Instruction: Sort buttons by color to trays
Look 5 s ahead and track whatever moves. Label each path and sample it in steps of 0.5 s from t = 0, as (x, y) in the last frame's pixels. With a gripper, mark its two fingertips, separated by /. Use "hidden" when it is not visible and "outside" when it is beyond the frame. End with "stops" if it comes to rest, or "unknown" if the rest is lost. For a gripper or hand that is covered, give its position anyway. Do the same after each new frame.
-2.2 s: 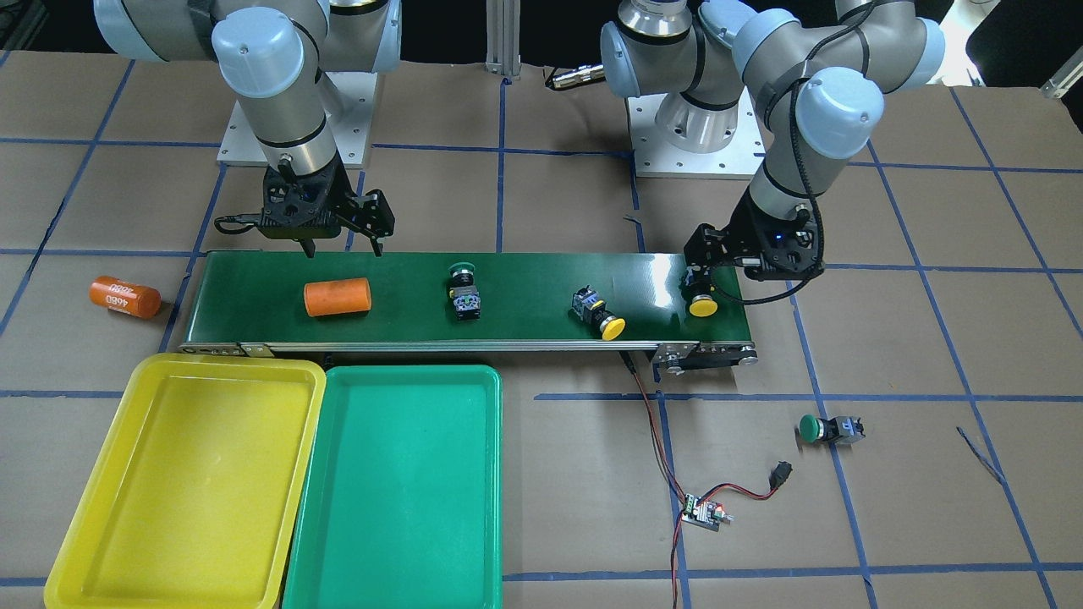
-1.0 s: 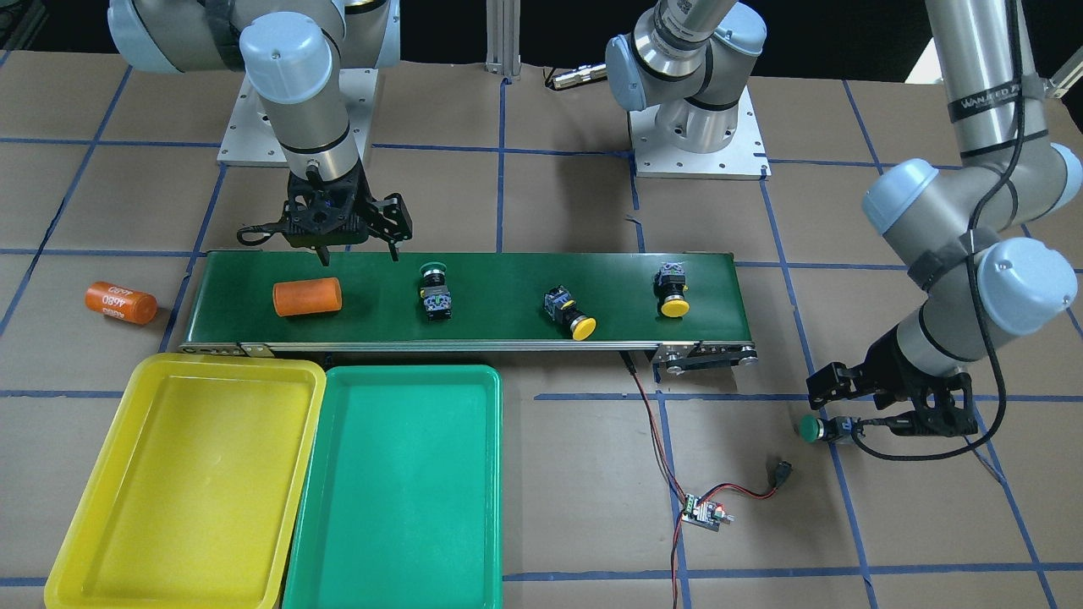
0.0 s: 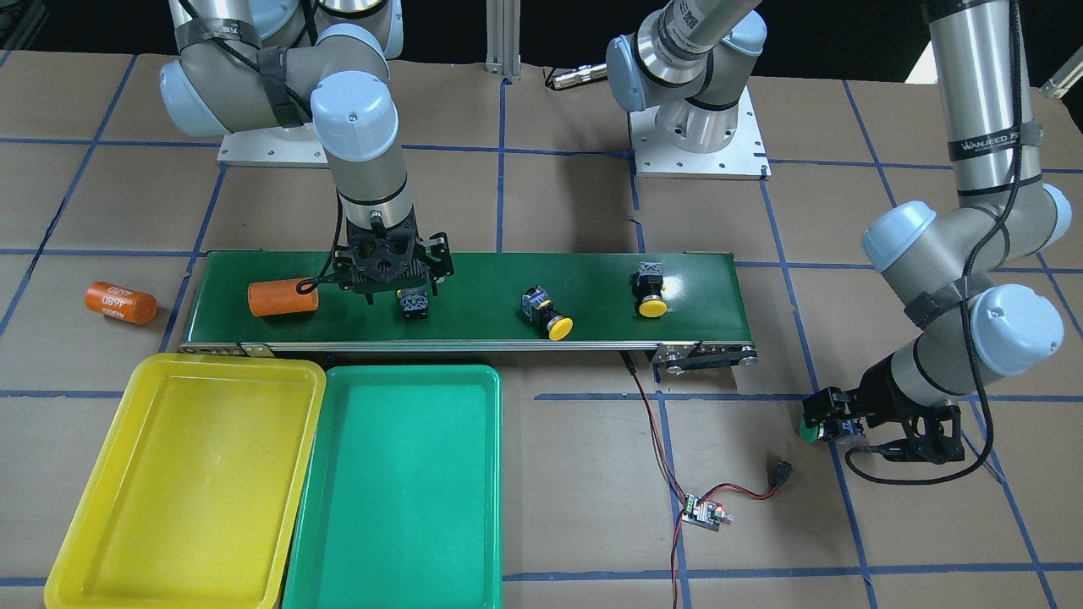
green push button: (411, 294) (409, 321) (408, 349) (409, 378) (421, 415) (433, 452) (438, 470) stops
green push button: (831, 430) (835, 419) (838, 409) (829, 390) (783, 349) (737, 308) (711, 292) (704, 299) (695, 298) (685, 298) (674, 298)
yellow push button: (547, 313) (535, 313) (523, 313) (511, 313) (500, 313) (488, 313) (477, 313) (465, 313) (454, 313) (442, 313) (431, 313)
yellow push button: (650, 289) (639, 289) (628, 289) (617, 289) (605, 289) (594, 289) (583, 289) (572, 289) (562, 289) (551, 289) (540, 289)
plain orange cylinder: (283, 298) (270, 297) (258, 296) (245, 296) (232, 296) (220, 296) (208, 296) (192, 299) (153, 321) (122, 338) (122, 338)
robot's left gripper: (865, 420)/(808, 420) (860, 424)/(805, 425) (856, 423)/(810, 424) (857, 379)/(810, 381) (780, 306)/(732, 308) (740, 286)/(693, 286) (739, 291)/(692, 290) (744, 290)/(688, 289) (753, 290)/(695, 289) (800, 278)/(733, 279) (840, 219)/(764, 224)
robot's right gripper: (433, 290)/(373, 298) (420, 295)/(390, 299) (418, 306)/(391, 310) (427, 398)/(395, 402) (436, 447)/(394, 453) (431, 427)/(357, 438) (356, 344)/(276, 354) (359, 285)/(290, 292) (370, 288)/(305, 295) (374, 287)/(310, 294) (412, 273)/(349, 285)

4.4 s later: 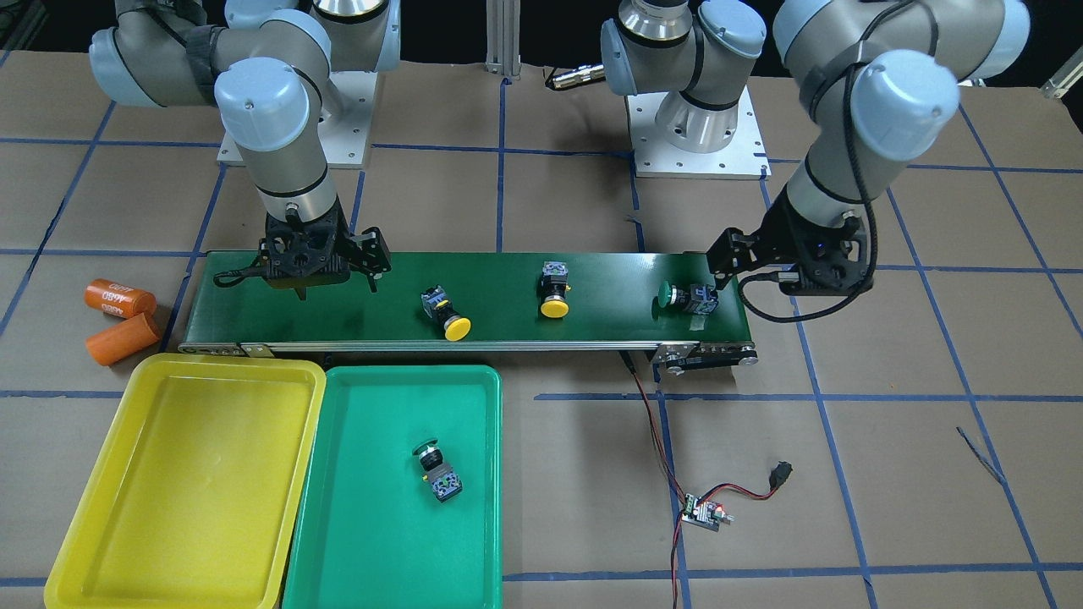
green push button: (687, 298) (677, 298) (666, 298) (656, 298) (645, 298) (634, 298) (624, 298) (614, 298) (604, 298) (594, 299) (584, 299)
yellow push button: (445, 313) (433, 313) (422, 313) (411, 315) (386, 325) (281, 372) (176, 419) (145, 436) stops
yellow push button: (553, 289) (542, 289) (531, 289) (521, 289) (511, 289) (500, 289) (489, 289) (479, 289) (469, 289) (459, 289) (448, 289)
robot's left gripper: (785, 284)/(721, 284) (843, 232)/(768, 237) (785, 206)/(709, 208) (764, 211)/(687, 211) stops
robot's right gripper: (372, 287)/(308, 294) (400, 277)/(336, 288) (430, 274)/(369, 289) (427, 290)/(377, 304) (409, 310)/(385, 316) (353, 355)/(327, 359) (192, 409)/(165, 410) (151, 421)/(124, 422) (165, 418)/(99, 421) (197, 369)/(122, 374) (302, 292)/(231, 297)

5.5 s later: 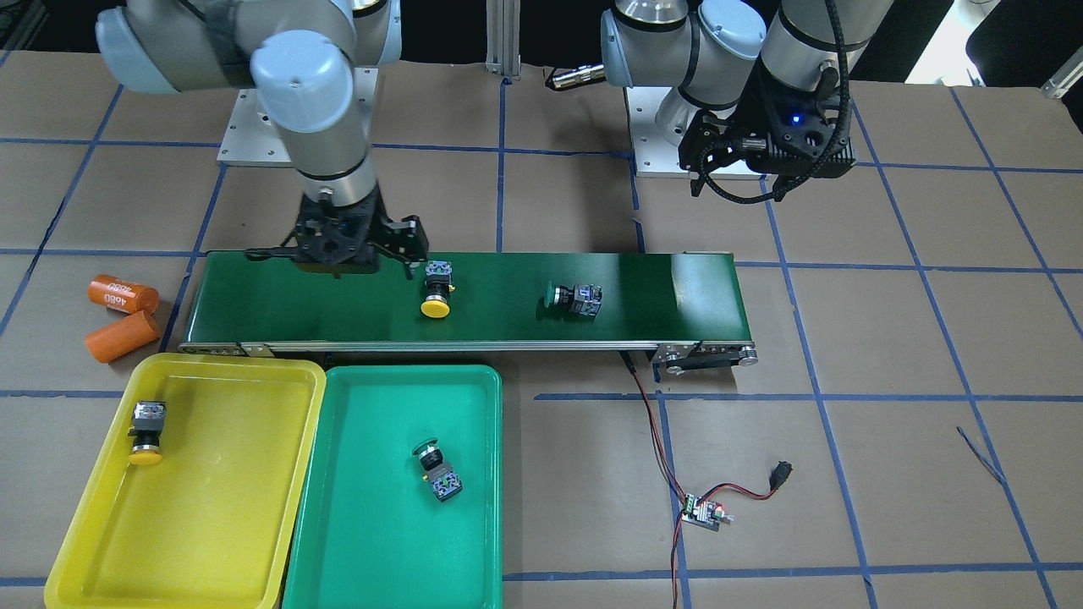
green push button: (574, 299) (562, 299) (550, 299) (538, 299) (526, 299) (514, 299) (501, 299) (489, 299) (477, 299) (464, 299) (452, 299)
yellow push button: (437, 289) (426, 290) (415, 291) (366, 319) (284, 372) (202, 425) (183, 435) stops
robot's right gripper: (407, 274)/(342, 273) (460, 287)/(401, 285) (446, 286)/(394, 285) (424, 295)/(397, 294) (362, 338)/(331, 338) (238, 410)/(204, 416) (186, 423)/(153, 431) (201, 409)/(153, 421) (204, 375)/(143, 389) (268, 310)/(201, 329) (331, 255)/(269, 278)

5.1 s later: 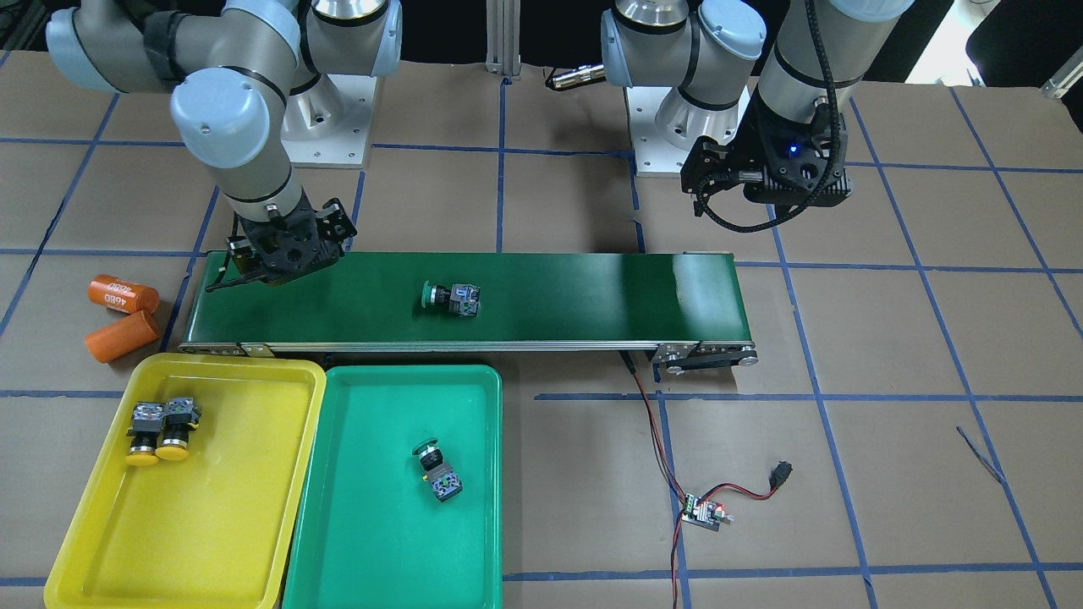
green push button: (450, 299) (439, 299) (437, 302) (439, 305) (432, 306) (421, 308) (410, 334) (398, 364) (377, 415) (360, 455) (360, 455)
robot's right gripper: (337, 253)/(276, 277) (362, 248)/(313, 284) (370, 269)/(337, 314) (405, 287)/(380, 335) (410, 284)/(387, 331) (412, 285)/(395, 322) (408, 301)/(400, 319) (385, 358)/(375, 377) (341, 399)/(327, 424) (333, 362)/(295, 422) (321, 252)/(276, 318)

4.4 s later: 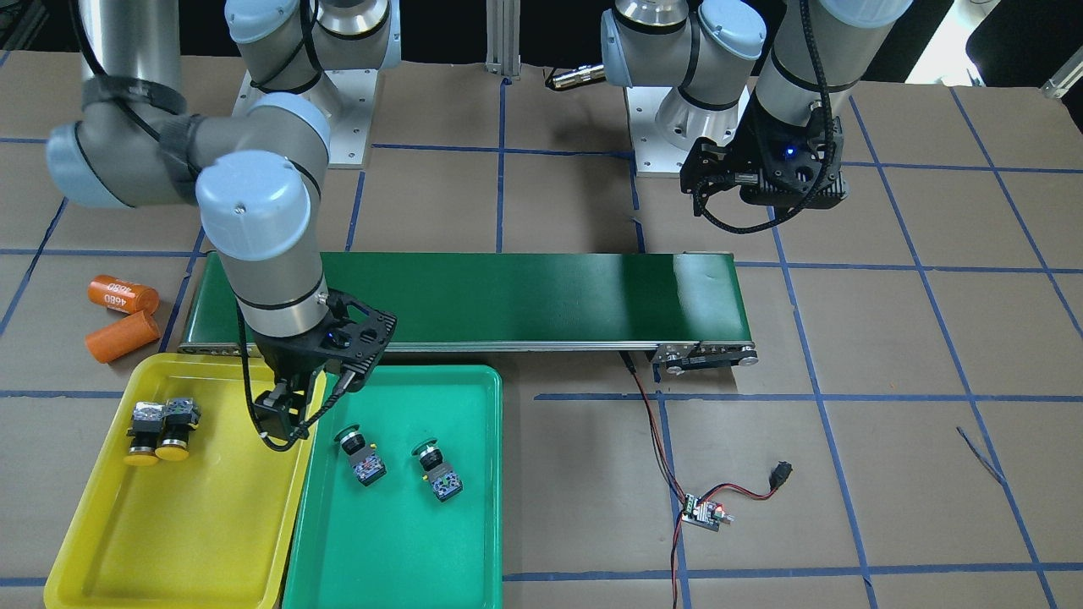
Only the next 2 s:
robot's right gripper: (337, 376)/(304, 431) (323, 279)/(280, 345) (326, 218)/(259, 274) (335, 216)/(246, 252) (338, 220)/(242, 231)

